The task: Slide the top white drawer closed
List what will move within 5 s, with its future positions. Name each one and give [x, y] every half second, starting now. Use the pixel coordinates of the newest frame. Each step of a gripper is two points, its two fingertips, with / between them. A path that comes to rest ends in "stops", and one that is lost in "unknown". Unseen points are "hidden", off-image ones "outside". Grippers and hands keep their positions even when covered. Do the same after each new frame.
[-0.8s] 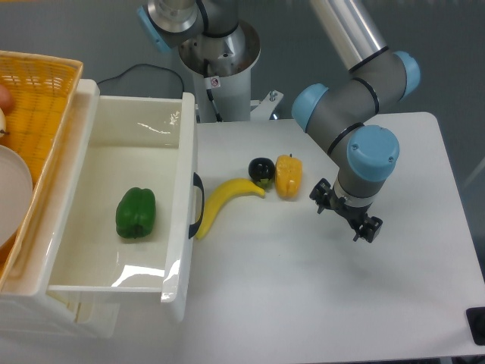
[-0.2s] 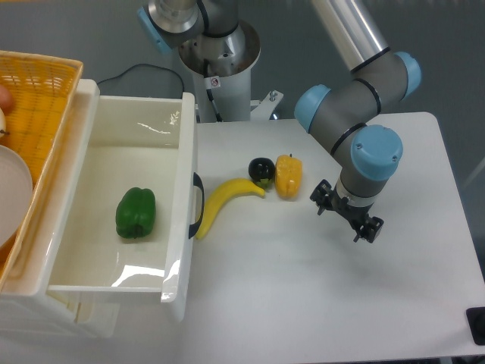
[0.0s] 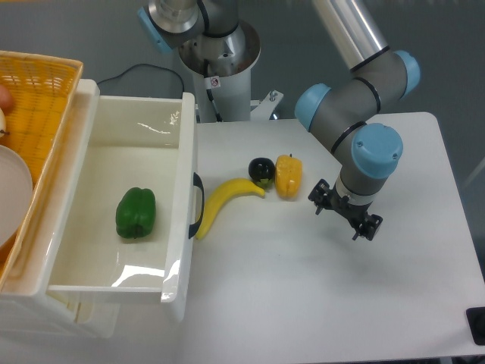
white drawer with black handle: [126, 202] [126, 202] [126, 202] [126, 202] [126, 202] [126, 202] [126, 202] [125, 202] [121, 201] [114, 200] [103, 198]
green bell pepper: [136, 213] [136, 213] [136, 213] [136, 213] [136, 213] [136, 213] [136, 213] [135, 213] [131, 213] [124, 211] [113, 210]
gripper: [356, 233]/[322, 209] [350, 234]/[313, 215] [333, 236]/[301, 220] [280, 236]/[269, 232] [249, 239]/[243, 237] [234, 236]/[228, 233] [224, 232]/[218, 229] [213, 228]/[207, 225] [203, 227]/[197, 224] [196, 225]/[190, 223] [185, 225]/[179, 222]

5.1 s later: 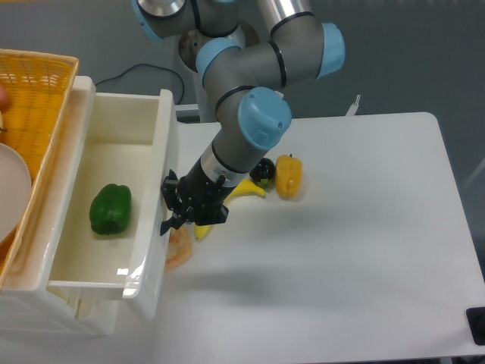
white drawer with black handle: [100, 198] [88, 197] [75, 196] [63, 195] [51, 194] [39, 194] [30, 193] stops
green bell pepper: [110, 209] [98, 208] [85, 206] hidden hidden hidden hidden hidden hidden hidden hidden
gripper: [181, 225]/[175, 222] [169, 221]/[163, 218] [154, 218]/[149, 215] [143, 216]/[138, 213] [133, 215]/[128, 212] [120, 214]/[114, 210] [111, 212]/[106, 208] [133, 222]/[114, 210] [225, 235]/[184, 215] [296, 221]/[253, 210] [352, 214]/[312, 197]

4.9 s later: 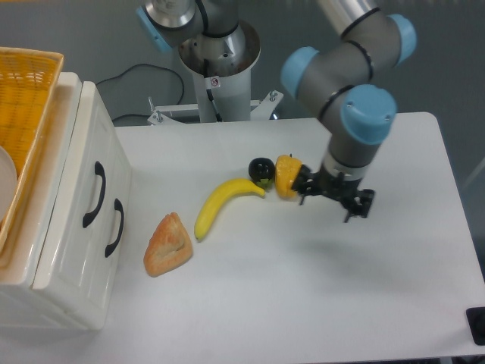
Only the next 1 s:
gripper: [346, 215]/[305, 200] [396, 214]/[359, 192] [428, 211]/[393, 186]

